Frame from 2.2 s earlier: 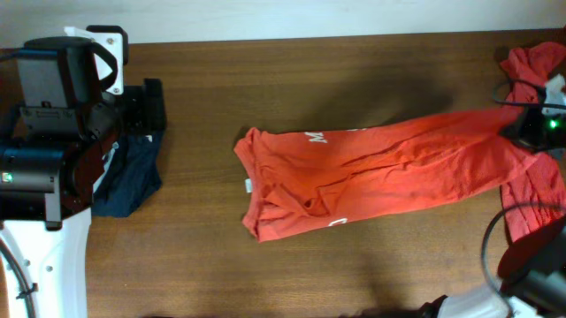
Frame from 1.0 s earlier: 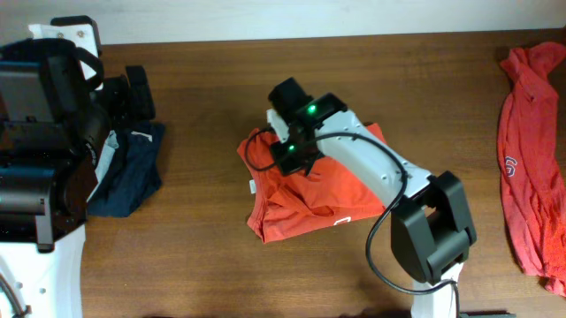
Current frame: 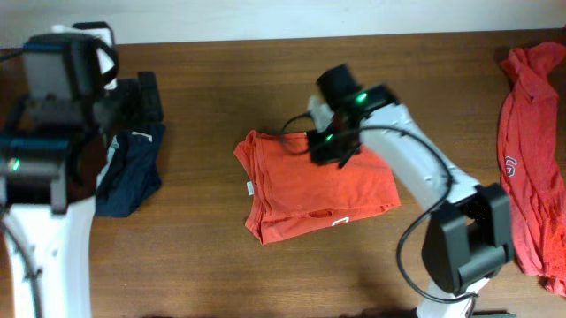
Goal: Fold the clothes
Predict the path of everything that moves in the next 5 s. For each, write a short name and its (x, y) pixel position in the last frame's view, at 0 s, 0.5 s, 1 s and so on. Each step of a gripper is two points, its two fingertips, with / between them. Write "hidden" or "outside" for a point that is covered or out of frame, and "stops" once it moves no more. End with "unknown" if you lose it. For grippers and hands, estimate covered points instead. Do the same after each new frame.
robot's left gripper: (81, 93)/(145, 86) (101, 93)/(160, 86) (105, 96)/(163, 90) (224, 114)/(234, 119) (247, 142)/(257, 148) (238, 146)/(238, 146) (217, 130)/(235, 135) (242, 136)/(261, 143) (248, 146)/(261, 151) (246, 136)/(263, 142) (251, 149)/(267, 155)
robot's right gripper: (310, 161)/(318, 159) (275, 206)/(276, 206) (264, 216)/(265, 216) (359, 175)/(361, 175) (372, 188)/(373, 188) (385, 204)/(385, 204) (385, 211)/(387, 211) (378, 195)/(392, 199) (377, 196)/(390, 200) (375, 194)/(391, 198) (374, 193)/(391, 196)

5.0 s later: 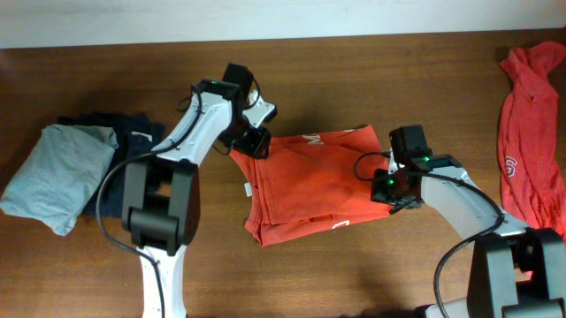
robot's left gripper: (251, 149)/(267, 155) (259, 159)/(259, 159) (254, 157)/(254, 157) (248, 154)/(248, 154) (223, 115)/(233, 117) (157, 92)/(166, 92) (229, 179)/(240, 181) (244, 207)/(269, 214) (254, 212)/(277, 212) (275, 217)/(275, 217) (272, 225)/(272, 225)
robot's right gripper: (374, 193)/(391, 196) (377, 191)/(391, 194) (387, 198)/(387, 198) (393, 201)/(393, 202) (393, 200)/(401, 203) (401, 172)/(415, 178) (388, 163)/(405, 169) (378, 155)/(398, 161) (376, 155)/(396, 160) (374, 147)/(395, 153) (367, 152)/(373, 154)

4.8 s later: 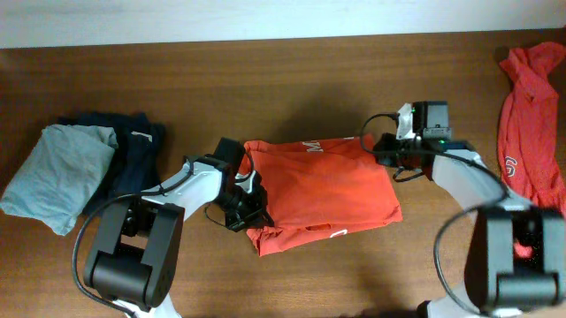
orange-red soccer T-shirt: (320, 192) (318, 192) (310, 195) (308, 196) (308, 196) (309, 197) (310, 197) (310, 197) (310, 197) (288, 190) (277, 186)
robot's left gripper: (272, 225)/(272, 225) (270, 228)/(271, 228) (256, 233)/(256, 233) (244, 225)/(253, 221) (230, 164)/(238, 164) (233, 171)/(236, 172) (218, 173)/(220, 173) (233, 153)/(237, 154) (257, 166)/(258, 167) (234, 161)/(234, 161) (218, 147)/(230, 149)
robot's right gripper: (374, 150)/(385, 152) (364, 150)/(365, 150) (365, 146)/(370, 148) (375, 145)/(388, 150) (371, 177)/(385, 182) (378, 212)/(379, 212) (392, 217)/(392, 217) (391, 216)/(392, 216) (391, 216)/(392, 216) (391, 216)/(391, 216) (370, 190)/(371, 190)

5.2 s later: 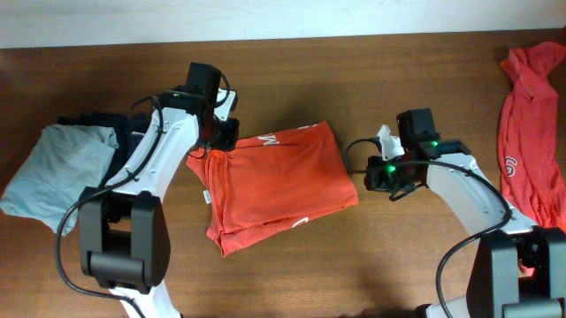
orange-red soccer T-shirt: (277, 186) (277, 186) (277, 186) (287, 189) (291, 190) (293, 192) (298, 192) (304, 193) (314, 191) (331, 182) (310, 190)
robot's left gripper: (221, 140)/(233, 142) (248, 160)/(255, 163) (233, 161)/(241, 165) (194, 160)/(202, 162) (201, 138)/(214, 141) (171, 111)/(207, 114) (163, 119)/(203, 120) (162, 125)/(203, 125) (162, 127)/(202, 127) (153, 125)/(194, 122) (124, 118)/(173, 111)
robot's right gripper: (365, 181)/(365, 181) (345, 178)/(346, 178) (347, 191)/(347, 191) (363, 193)/(363, 193) (356, 191)/(367, 192) (363, 157)/(391, 158) (354, 174)/(374, 175) (337, 179)/(347, 178) (379, 175)/(379, 175) (362, 160)/(363, 160) (323, 177)/(324, 177)

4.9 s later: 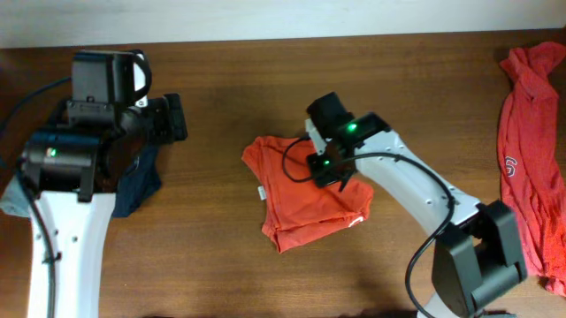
orange-red soccer T-shirt: (310, 190) (313, 188) (333, 175) (322, 183) (316, 181) (310, 179) (310, 179) (310, 179) (317, 182) (325, 185) (325, 185)
robot's left gripper: (126, 118)/(174, 111) (124, 124)/(171, 117) (135, 131)/(180, 125) (135, 134)/(180, 128) (135, 134)/(180, 129) (135, 134)/(180, 128) (134, 130)/(183, 123) (235, 118)/(241, 121) (271, 168)/(273, 169) (242, 163)/(248, 165) (228, 107)/(251, 115)
robot's right gripper: (322, 175)/(323, 175) (356, 157)/(357, 157) (360, 141)/(360, 140) (317, 166)/(320, 164) (297, 169)/(300, 167) (284, 179)/(295, 174) (284, 171)/(299, 165) (342, 165)/(343, 165) (342, 202)/(343, 202) (358, 208)/(359, 208) (348, 172)/(354, 171)

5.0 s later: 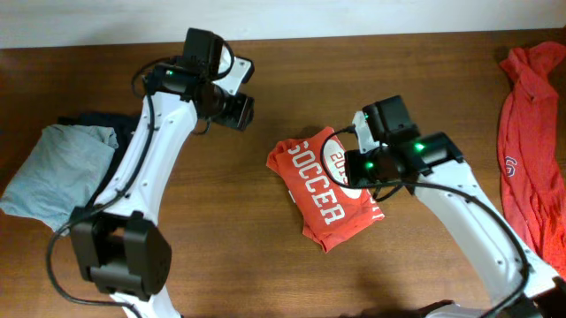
orange-red soccer T-shirt: (325, 185) (325, 185) (331, 187) (337, 181) (340, 178) (340, 178) (340, 178) (340, 179) (341, 179) (342, 179) (334, 175)
robot's left gripper: (228, 107)/(251, 115) (228, 111)/(251, 119) (228, 113)/(251, 121) (228, 116)/(251, 123) (186, 140)/(212, 138) (241, 152)/(261, 151) (275, 173)/(295, 167) (295, 178)/(315, 168) (305, 182)/(320, 175) (319, 176)/(319, 175) (309, 174)/(310, 174)
robot's right gripper: (348, 172)/(354, 171) (348, 212)/(348, 212) (372, 215)/(372, 215) (386, 166)/(386, 166) (395, 144)/(396, 144) (362, 149)/(365, 149) (355, 173)/(355, 173) (355, 179)/(355, 179) (355, 179)/(355, 179) (355, 179)/(355, 179) (370, 174)/(370, 174)

